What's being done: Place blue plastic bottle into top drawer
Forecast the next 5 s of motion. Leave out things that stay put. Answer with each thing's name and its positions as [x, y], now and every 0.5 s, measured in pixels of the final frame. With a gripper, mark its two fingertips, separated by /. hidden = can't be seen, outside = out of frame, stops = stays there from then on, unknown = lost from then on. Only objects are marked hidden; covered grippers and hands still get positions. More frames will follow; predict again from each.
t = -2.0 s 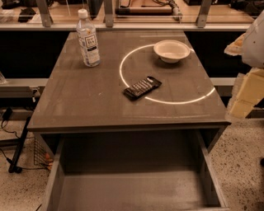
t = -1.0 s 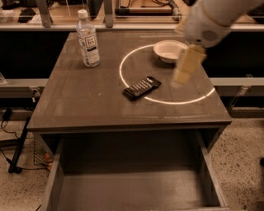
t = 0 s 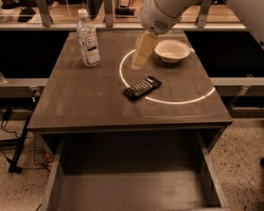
clear plastic bottle with white cap: [89, 41] [89, 41] [89, 41] [88, 41] [88, 41] [86, 41] [81, 42] [88, 46] [83, 48] [92, 71] [117, 99]
robot gripper: [135, 68]/[135, 14] [121, 66]/[131, 17] [103, 62]/[117, 19] [89, 56]/[102, 21] [80, 48]/[91, 25] [72, 43]/[82, 28] [68, 42]/[77, 28] [73, 46]/[84, 30] [68, 47]/[79, 30] [77, 74]/[90, 50] [102, 107]/[117, 73]

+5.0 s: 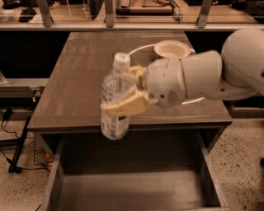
clear plastic bottle with white cap: [117, 99] [128, 120] [138, 140] [142, 154] [134, 155] [136, 159] [138, 163] [140, 166] [143, 173] [143, 179] [143, 180]
robot gripper: [102, 107]/[117, 73] [113, 129]/[125, 94] [125, 151]/[134, 115] [130, 166]/[137, 130] [123, 166]/[129, 133] [125, 169]/[131, 137] [126, 173]/[133, 143] [128, 176]/[136, 145] [133, 189]/[143, 142] [139, 202]/[151, 138] [153, 194]/[163, 132]

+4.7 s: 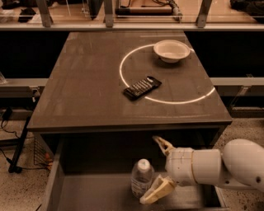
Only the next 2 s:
robot gripper: [141, 201]/[153, 138] [158, 190]/[168, 129] [168, 149]/[174, 102] [174, 94]/[176, 66] [180, 38]/[177, 30]

